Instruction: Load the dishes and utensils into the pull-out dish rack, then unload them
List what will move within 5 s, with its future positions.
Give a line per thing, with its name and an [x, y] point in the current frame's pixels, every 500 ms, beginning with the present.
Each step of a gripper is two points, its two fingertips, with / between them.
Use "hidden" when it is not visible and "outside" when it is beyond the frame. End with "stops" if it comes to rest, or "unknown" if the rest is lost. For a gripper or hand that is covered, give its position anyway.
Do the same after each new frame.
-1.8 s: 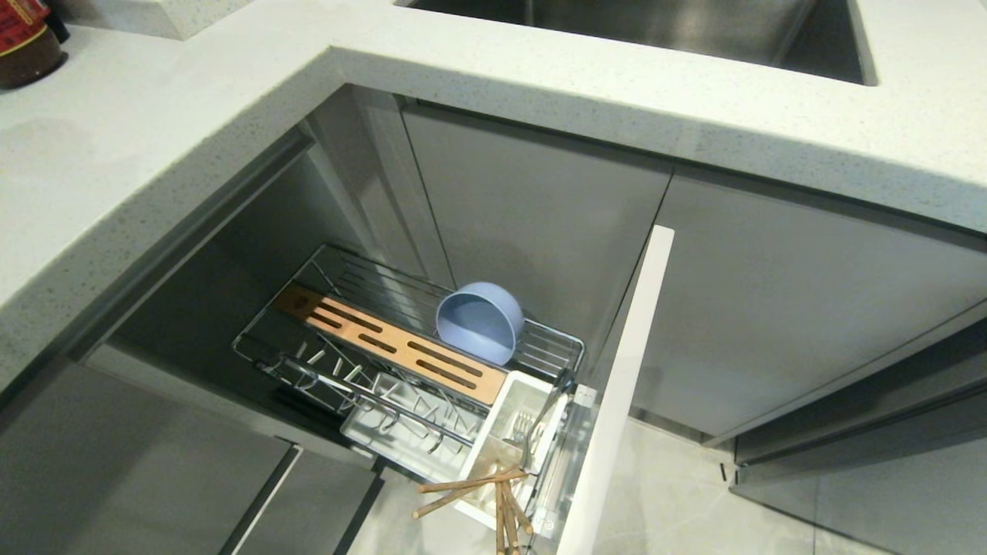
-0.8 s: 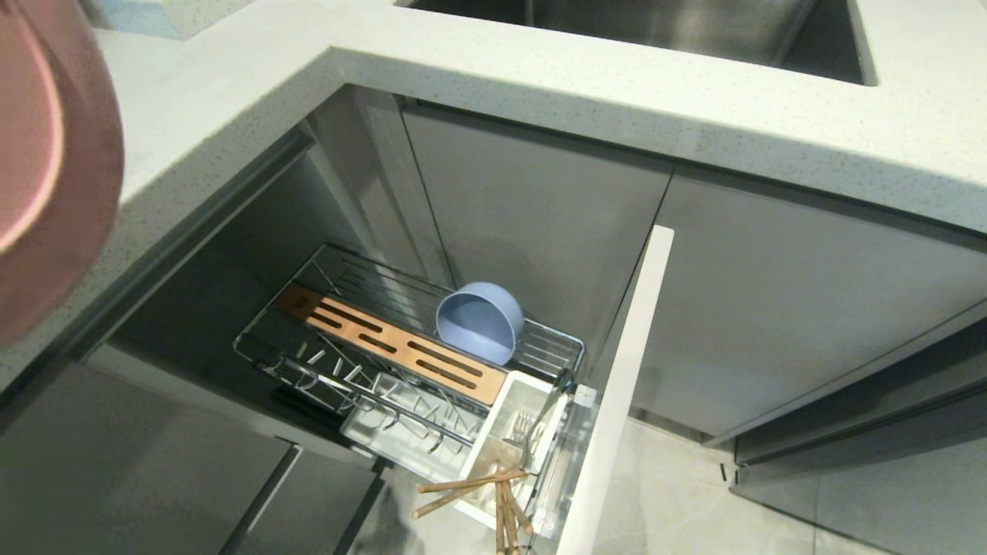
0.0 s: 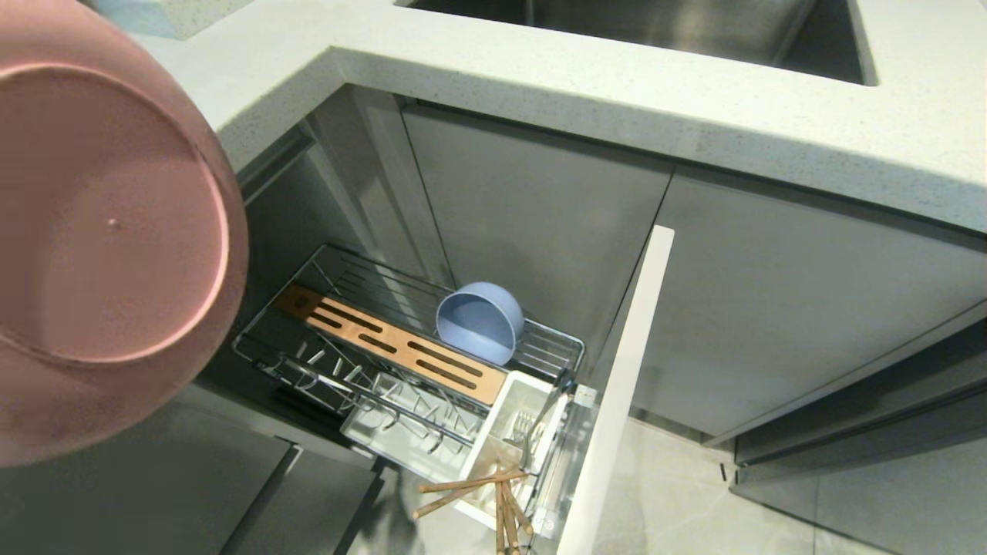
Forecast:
pink plate: [108, 227] [201, 221] [277, 279] [335, 307] [366, 318] [385, 348] [399, 361] [401, 358] [395, 349] [397, 351] [396, 363]
robot's left gripper: outside [200, 64]/[200, 60] [274, 153]/[275, 150] [301, 178]/[302, 176] [334, 208]/[335, 206] [351, 259]/[351, 257] [371, 270]/[372, 268] [377, 277]/[377, 275] [350, 252]/[351, 250] [357, 267]/[357, 265] [358, 275]/[359, 274]

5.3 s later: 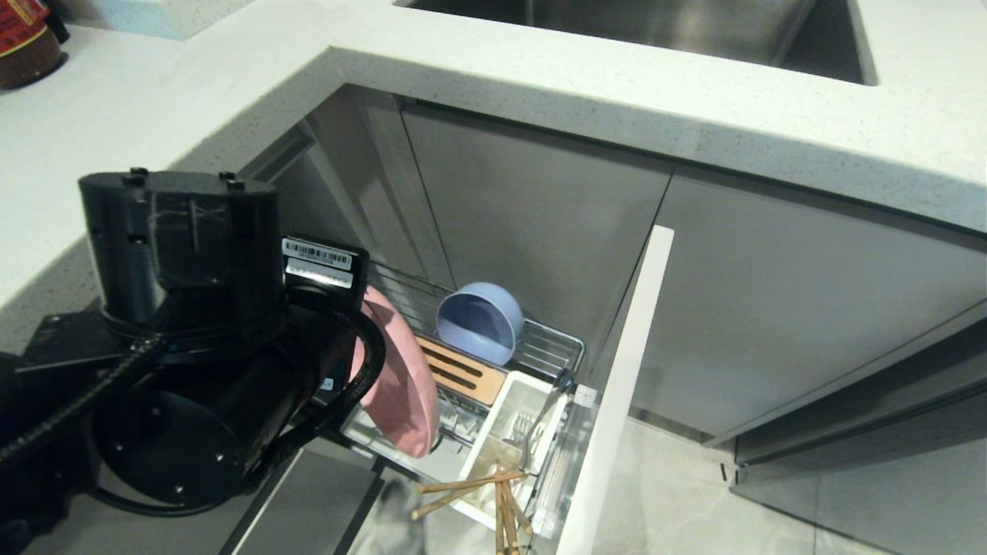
pink plate: [390, 370] [397, 350] [403, 354] [407, 358] [407, 364] [407, 369] [407, 375] [401, 376] stops
robot's left gripper: [357, 282]/[358, 280] [358, 267]/[358, 265] [363, 272]/[363, 270] [372, 290]/[372, 288] [384, 304]/[384, 303] [396, 316]/[396, 315] [401, 322]/[402, 321] [401, 325]/[402, 323] [388, 347]/[412, 297] [363, 369]/[410, 296] [334, 309]/[359, 271]

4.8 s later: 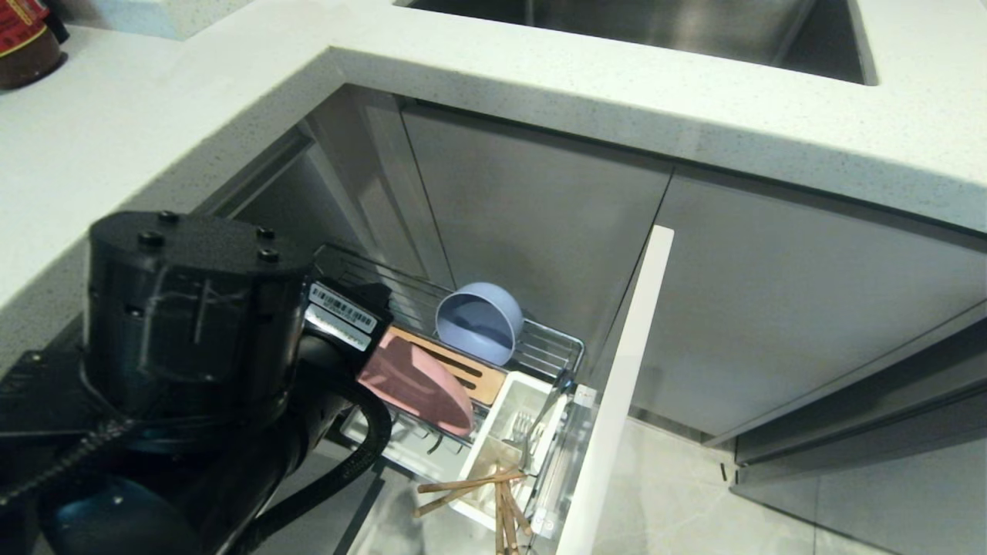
robot's left gripper: [345, 352]/[384, 293] [313, 198]/[314, 196] outside outside outside outside outside outside outside outside outside

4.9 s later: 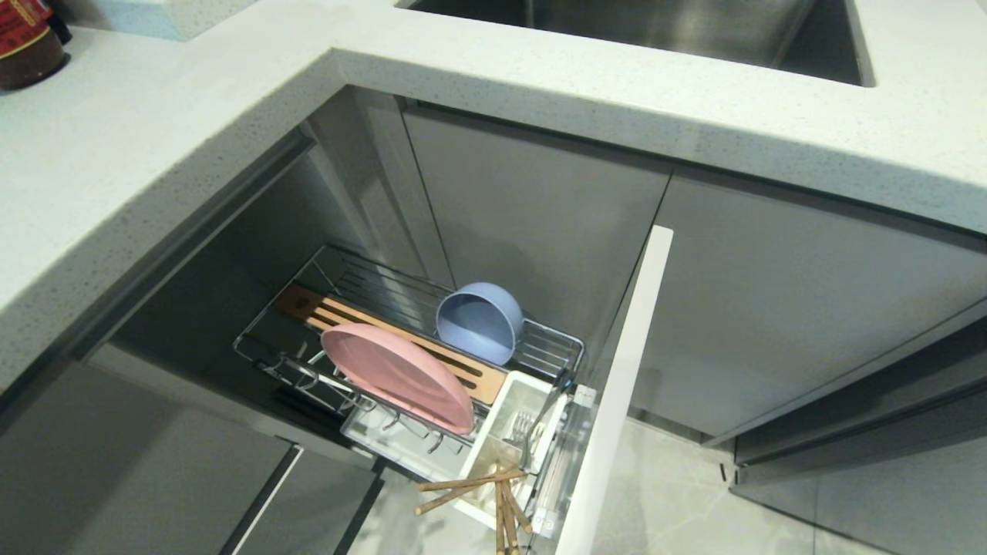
robot's left gripper: outside outside outside outside [337, 182]/[339, 181] [373, 309]/[375, 308] [354, 341]/[408, 323] [356, 371]/[441, 341] [374, 370]/[461, 334] [386, 364]/[444, 340] [410, 353]/[423, 348]

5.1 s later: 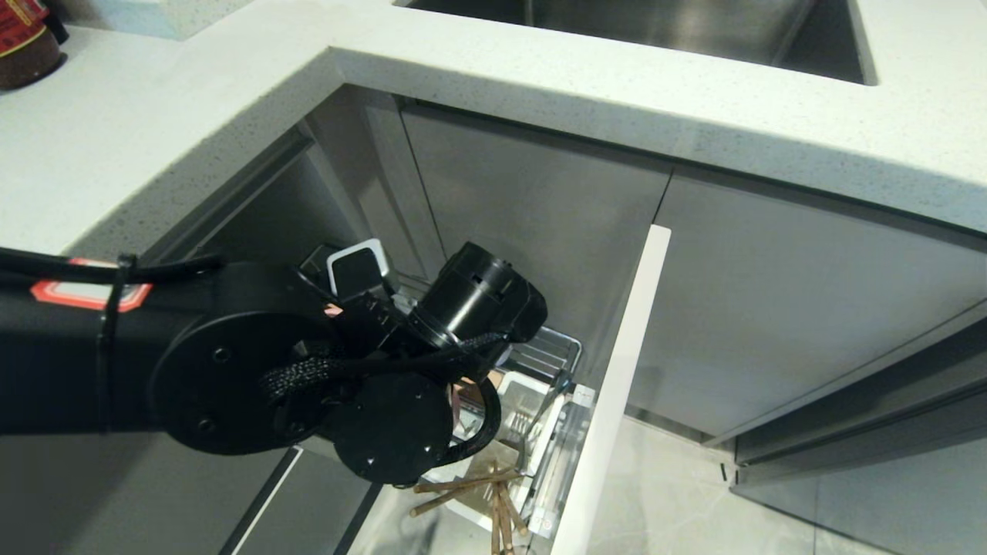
pink plate: [392, 365] [357, 326] [322, 242] [183, 108] [65, 42] [0, 55] hidden hidden hidden hidden hidden
robot's left gripper: [410, 352]/[423, 347] [405, 323]/[415, 318] [366, 248]/[378, 242] [146, 29]/[153, 13] outside outside outside outside outside outside outside

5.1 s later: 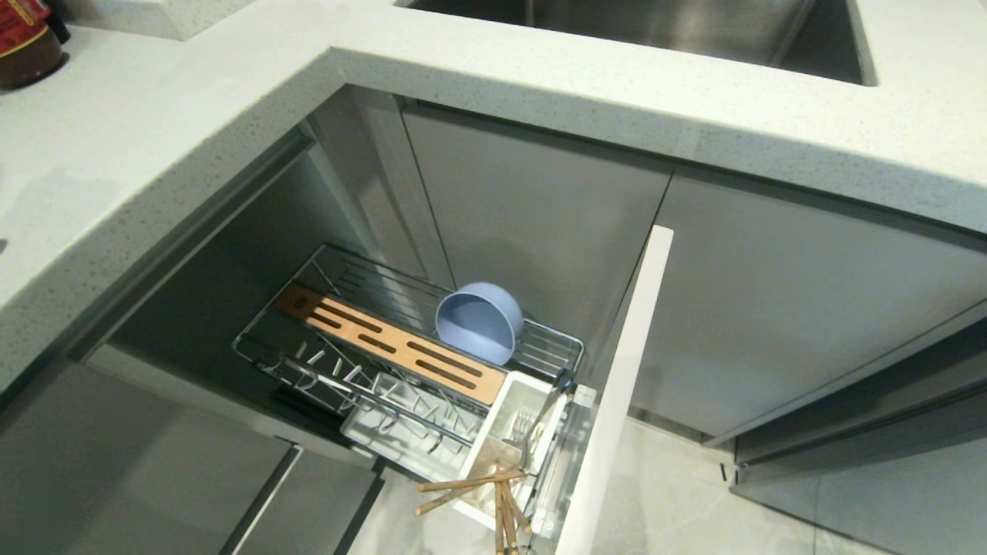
robot's left gripper: outside outside outside outside [150, 60]/[151, 58] [350, 196]/[351, 195] [444, 284]/[445, 283] [455, 323]/[499, 302] [463, 325]/[526, 294] [480, 319]/[547, 290] [471, 312]/[540, 283]

